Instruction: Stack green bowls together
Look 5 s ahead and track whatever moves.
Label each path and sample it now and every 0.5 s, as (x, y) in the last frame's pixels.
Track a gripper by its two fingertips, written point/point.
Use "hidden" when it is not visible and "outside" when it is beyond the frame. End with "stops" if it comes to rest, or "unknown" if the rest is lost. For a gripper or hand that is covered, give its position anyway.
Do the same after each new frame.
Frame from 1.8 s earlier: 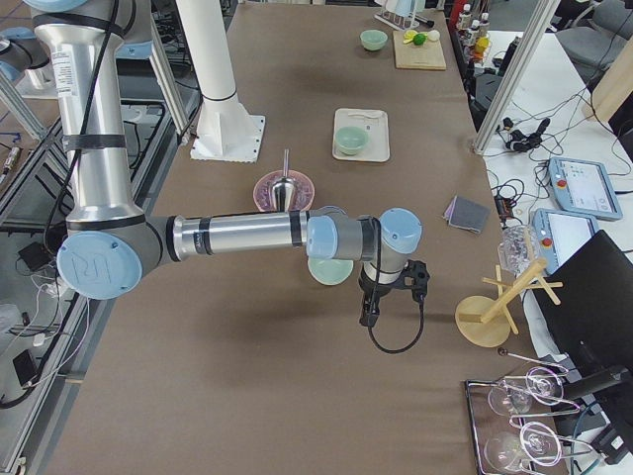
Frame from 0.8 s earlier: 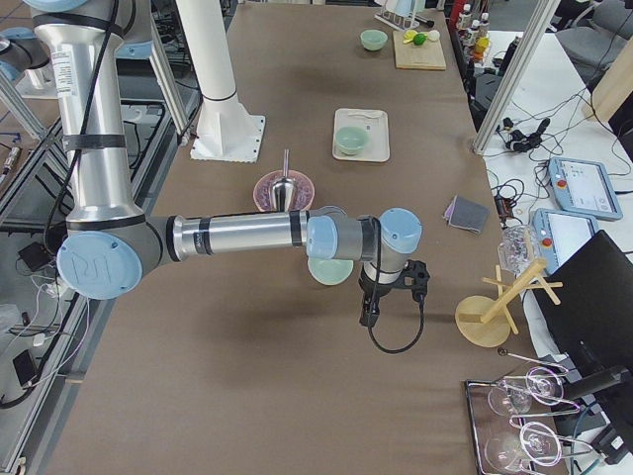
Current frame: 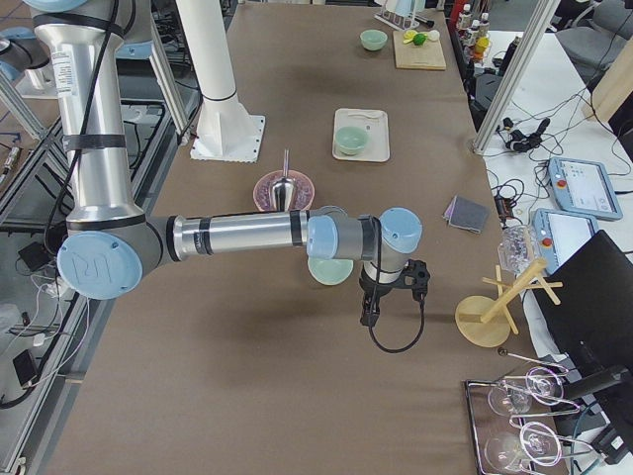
robot's right gripper: (366, 289)/(365, 321) (367, 289)/(366, 322) (367, 289)/(367, 321) (370, 286)/(370, 318) (370, 286)/(370, 319) (370, 287)/(369, 319) (370, 286)/(370, 319) (374, 277)/(374, 309) (373, 251)/(374, 281) (358, 249)/(358, 278) (343, 253)/(343, 281)

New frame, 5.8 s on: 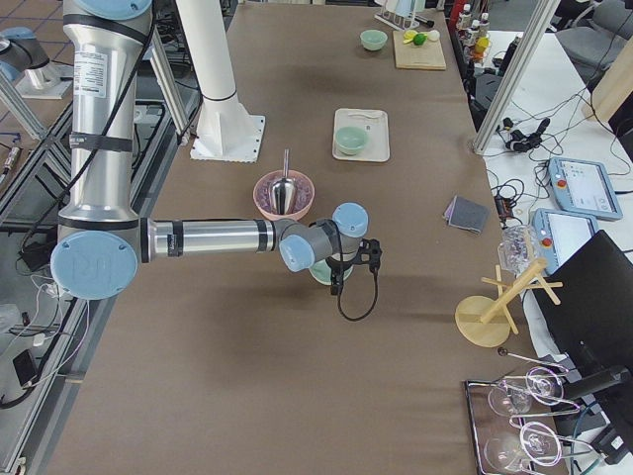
light green bowl: (330, 265) (330, 265) (330, 265) (330, 265) (330, 265) (331, 263) (332, 260) (337, 251) (347, 237) (356, 224) (362, 215)
robot's left gripper: outside outside outside outside outside outside outside outside outside/(372, 0) (374, 5)/(374, 13) (375, 13)/(375, 22)
robot's right gripper: (334, 264)/(334, 291) (332, 269)/(332, 293) (331, 276)/(331, 289) (331, 279)/(331, 287) (331, 280)/(331, 285) (331, 281)/(331, 284) (332, 279)/(332, 280) (336, 269)/(336, 270) (344, 258)/(344, 259) (355, 241)/(355, 242) (362, 227)/(362, 228)

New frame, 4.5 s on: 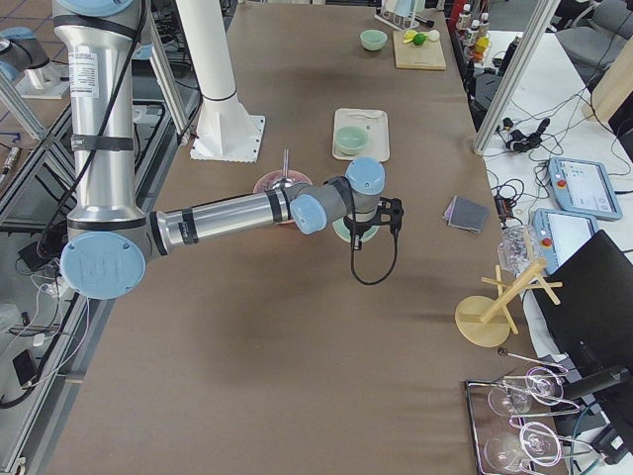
light green bowl: (356, 224) (362, 215) (368, 206) (371, 200) stops
robot's left gripper: (374, 4)/(374, 13) (375, 13)/(375, 22) (373, 17)/(373, 26) (371, 21)/(371, 29) (368, 24)/(368, 32) (367, 27)/(367, 32) (367, 29)/(367, 32) (367, 30)/(367, 31) (367, 30)/(367, 31) (370, 29)/(370, 29) (376, 26)/(376, 27)
robot's right gripper: (355, 241)/(355, 242) (362, 227)/(362, 228) (367, 220)/(367, 221) (370, 216)/(370, 217) stops

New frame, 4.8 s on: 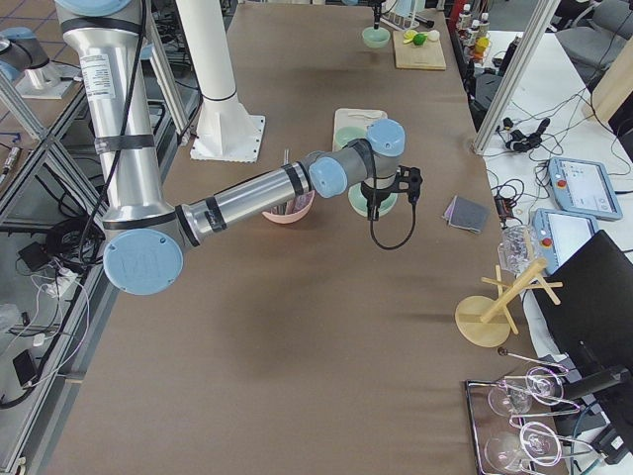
light green bowl: (376, 38) (387, 34) (390, 48) (391, 65) (385, 82) (373, 103) (360, 123) (357, 127) (355, 128) stops
robot's left gripper: (372, 28)/(372, 28) (381, 24)/(381, 24) (383, 36)/(384, 37) (380, 55)/(381, 55) (374, 73)/(375, 74) (362, 98)/(363, 98) (350, 113)/(351, 114) (347, 114)/(347, 115) (346, 114)/(347, 114) (345, 117)/(346, 118) (343, 121)/(343, 121)

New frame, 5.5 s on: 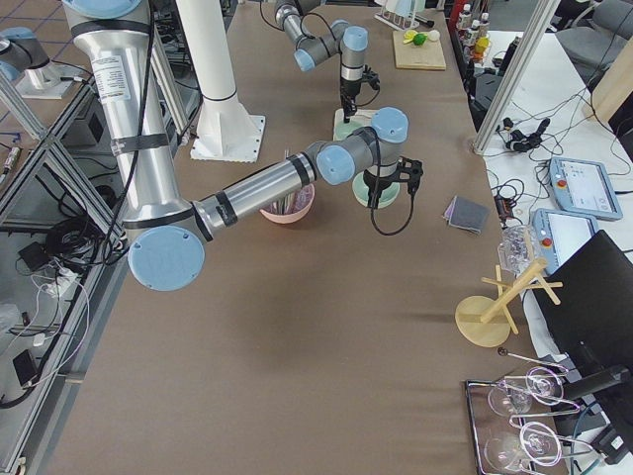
light green bowl: (376, 188) (376, 188) (376, 189) (376, 189) (376, 189) (376, 190) (376, 190) (376, 191) (376, 191) (377, 185) (381, 166)
robot's left gripper: (344, 121)/(344, 122) (344, 122)/(345, 122) (345, 122)/(345, 122) (345, 122)/(345, 123) (345, 123)/(345, 123) (345, 123)/(345, 124) (345, 124)/(345, 124) (345, 124)/(345, 125) (345, 124)/(346, 125) (345, 116)/(350, 123) (352, 92)/(360, 101)

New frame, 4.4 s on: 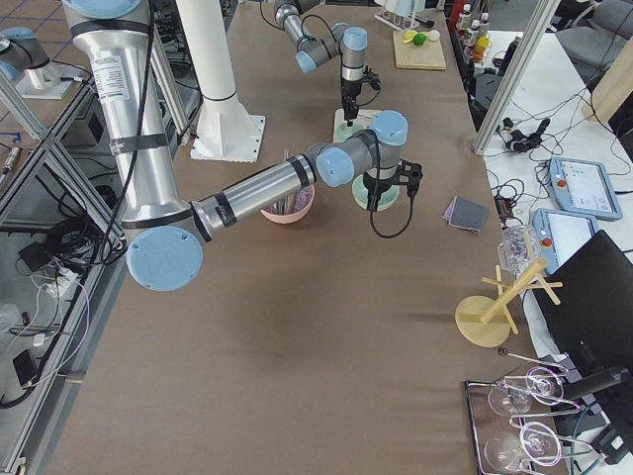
light green bowl: (376, 191) (380, 172) (384, 152) (376, 138) (365, 127) (362, 127) (359, 127) (357, 129) (355, 130) stops
robot's left gripper: (345, 120)/(347, 125) (350, 98)/(358, 107) (358, 78)/(365, 86) (370, 54)/(374, 63) (376, 43)/(379, 52) stops
robot's right gripper: (371, 207)/(371, 208) (372, 202)/(372, 204) (381, 170)/(381, 171) (374, 144)/(374, 145) (361, 137)/(361, 138) (359, 137)/(358, 138) (356, 136)/(356, 137) (353, 137)/(352, 138) stops

